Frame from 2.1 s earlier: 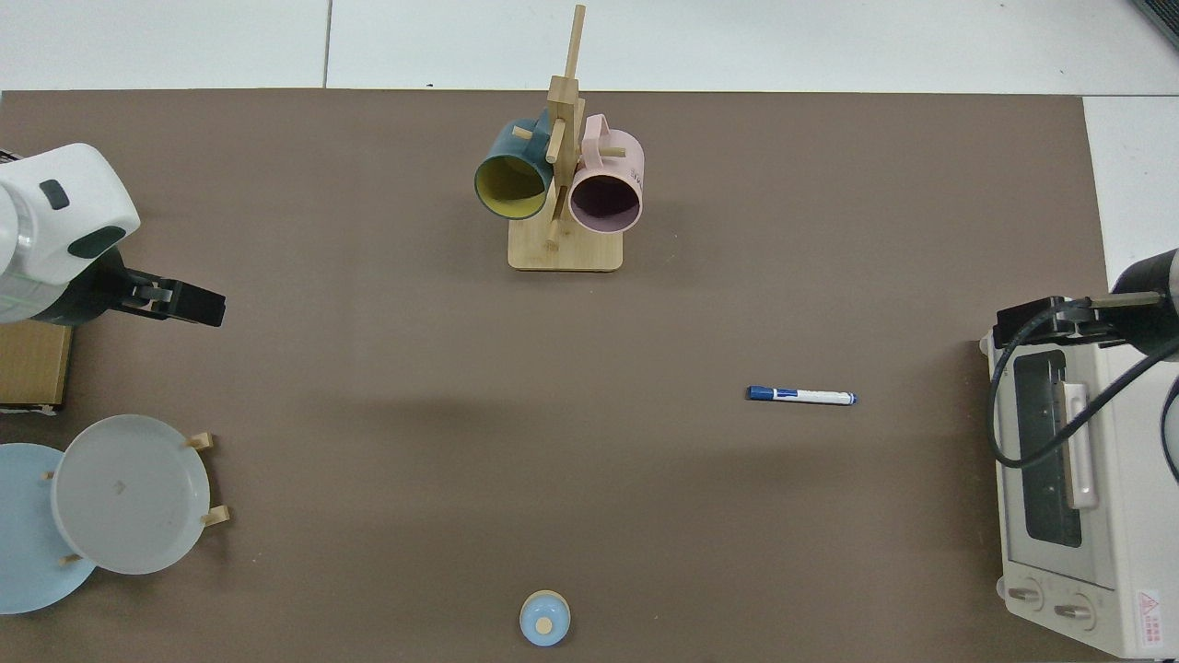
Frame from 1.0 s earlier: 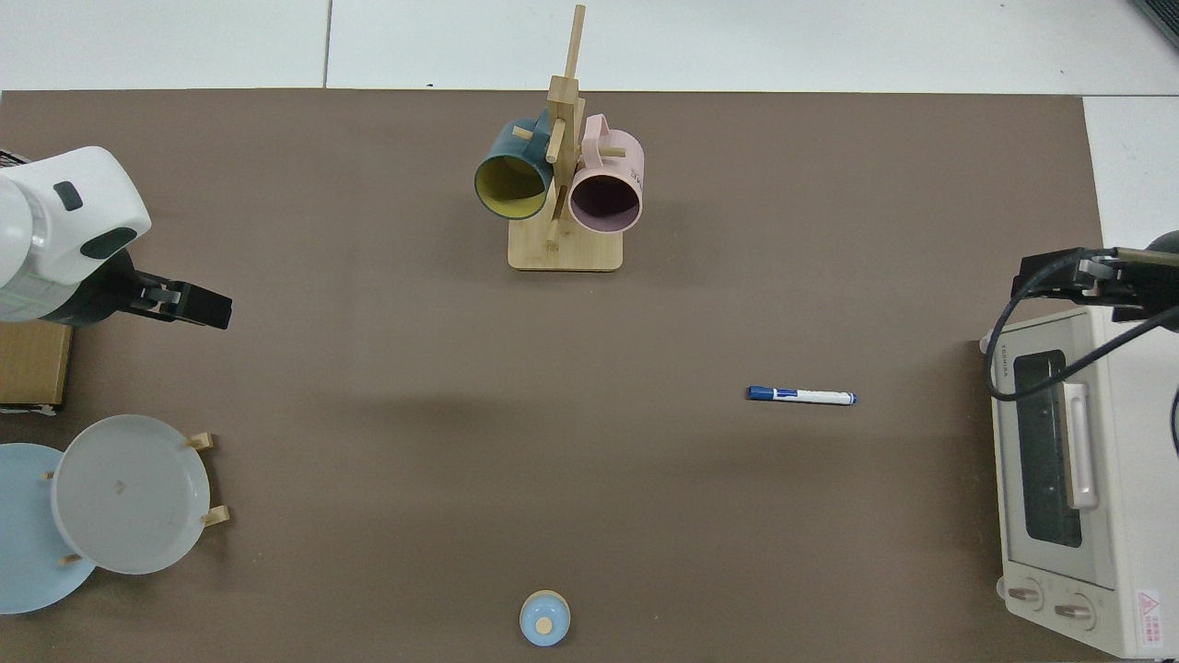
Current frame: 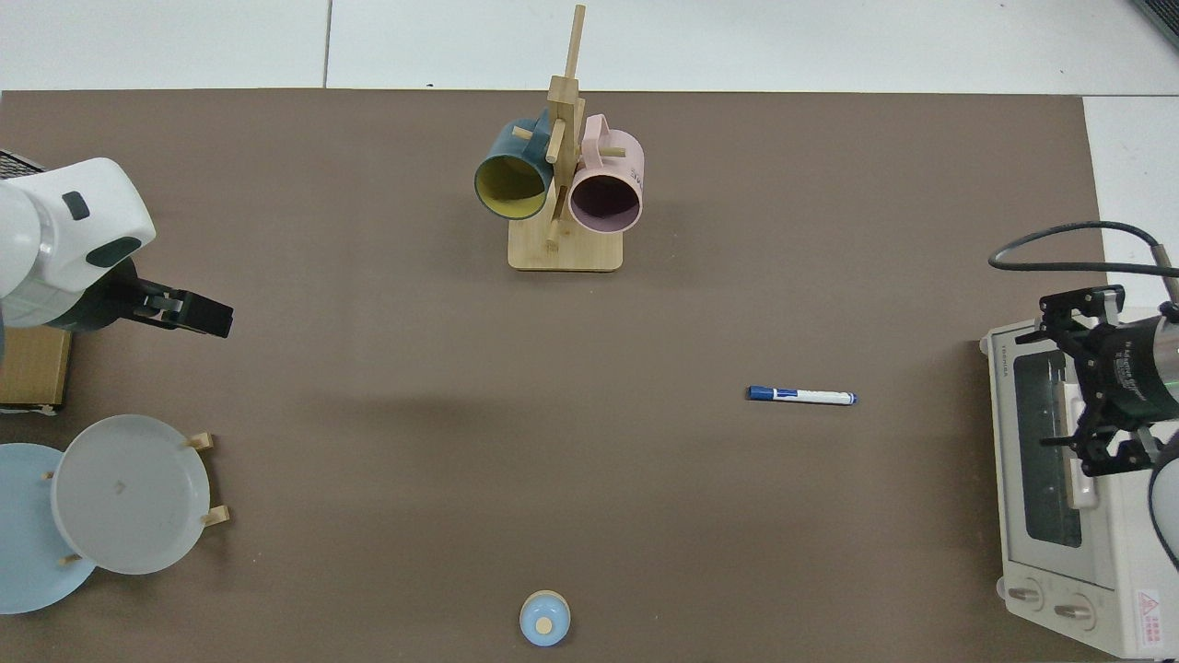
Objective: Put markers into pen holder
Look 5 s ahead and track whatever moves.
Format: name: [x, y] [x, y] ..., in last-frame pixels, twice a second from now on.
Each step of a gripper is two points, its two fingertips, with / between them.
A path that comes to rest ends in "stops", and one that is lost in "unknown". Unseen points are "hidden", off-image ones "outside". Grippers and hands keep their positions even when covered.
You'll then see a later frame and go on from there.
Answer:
blue and white marker: [801, 394] [801, 394] [801, 394] [801, 394] [801, 394] [801, 394] [801, 394] [800, 392] [795, 383] [779, 374] [741, 382]
robot's left gripper: [225, 327]/[137, 310] [225, 327]/[137, 310] [223, 332]/[137, 315] [214, 334]/[128, 316] [213, 344]/[134, 313] [206, 357]/[145, 304] [216, 349]/[166, 288] [215, 347]/[179, 273] [243, 356]/[211, 283] [280, 364]/[275, 280] [321, 358]/[322, 265]
robot's right gripper: [1052, 439]/[1027, 345] [963, 425]/[949, 343] [892, 407]/[883, 336] [870, 420]/[863, 354] [849, 417]/[844, 354] [838, 421]/[831, 364] [834, 418]/[829, 372] [829, 396]/[828, 385] [810, 379]/[809, 368] [809, 368]/[806, 354] [814, 385]/[811, 369]

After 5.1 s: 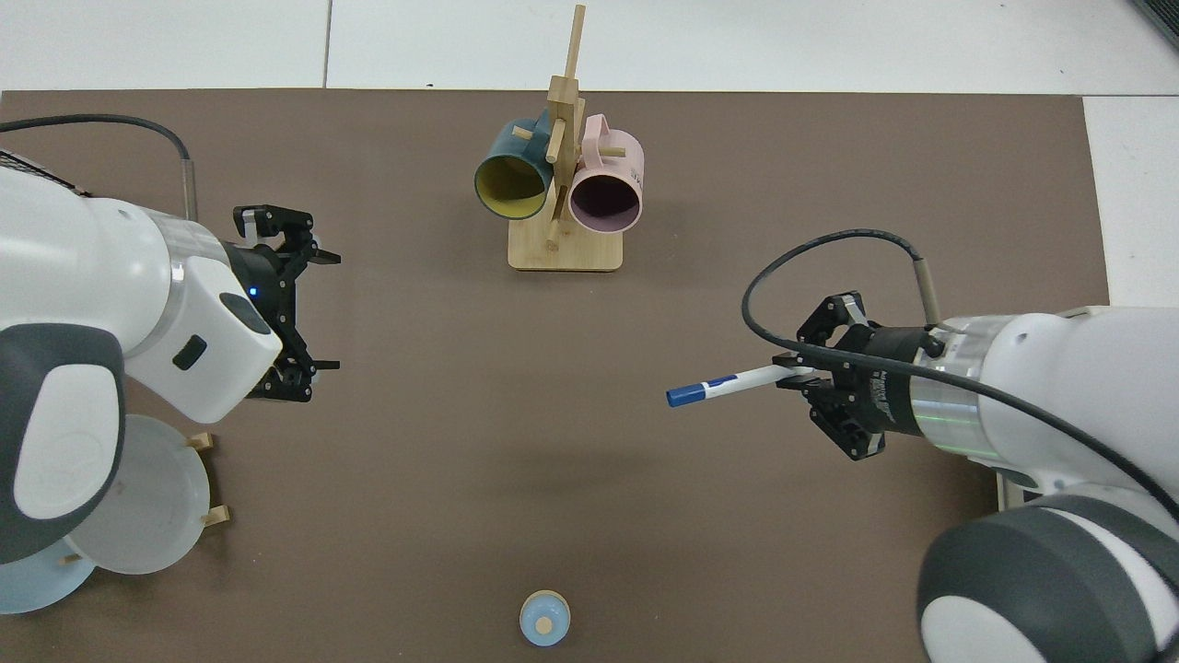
blue and white marker: [735, 383] [644, 369] [553, 346] [547, 351] [547, 359] [547, 372] [446, 362] [173, 352] hidden hidden hidden
robot's left gripper: [328, 359]/[329, 264] [428, 395]/[427, 298] [497, 411]/[489, 317] [516, 373]/[512, 337] [516, 366]/[514, 348] [488, 388]/[486, 371] [285, 367]/[280, 352] [97, 369]/[93, 353] outside outside outside
robot's right gripper: [794, 382]/[790, 366] [632, 364]/[631, 347] [595, 357]/[595, 340] [593, 360]/[593, 344] [595, 362]/[595, 345] [663, 379]/[649, 296] [804, 377]/[758, 297] [976, 341]/[903, 288] [1077, 273]/[986, 265] [1068, 306]/[976, 307] [1090, 368]/[996, 367]

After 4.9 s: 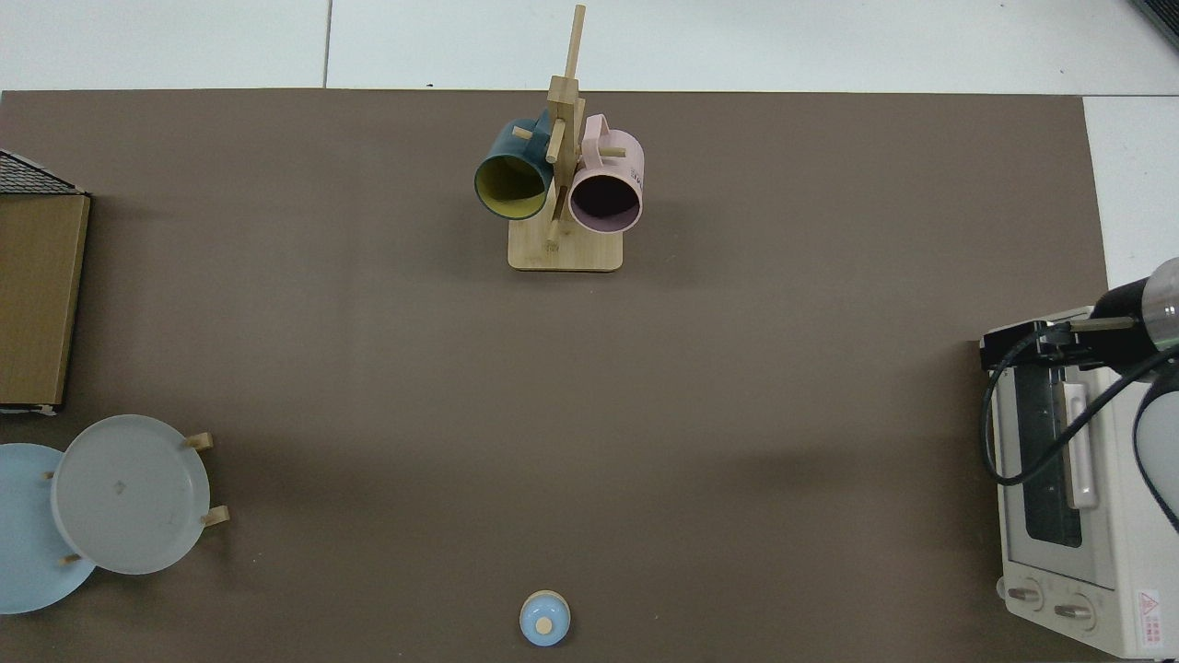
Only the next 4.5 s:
robot's left gripper: outside outside outside outside [81, 332]/[32, 259] [262, 319]/[184, 276] [269, 337]/[182, 310] [200, 324]/[106, 307] [183, 345]/[85, 336] [203, 351]/[104, 342]
robot's right gripper: [1081, 361]/[989, 361] [1103, 370]/[1008, 369] [1106, 360]/[1009, 366] stops

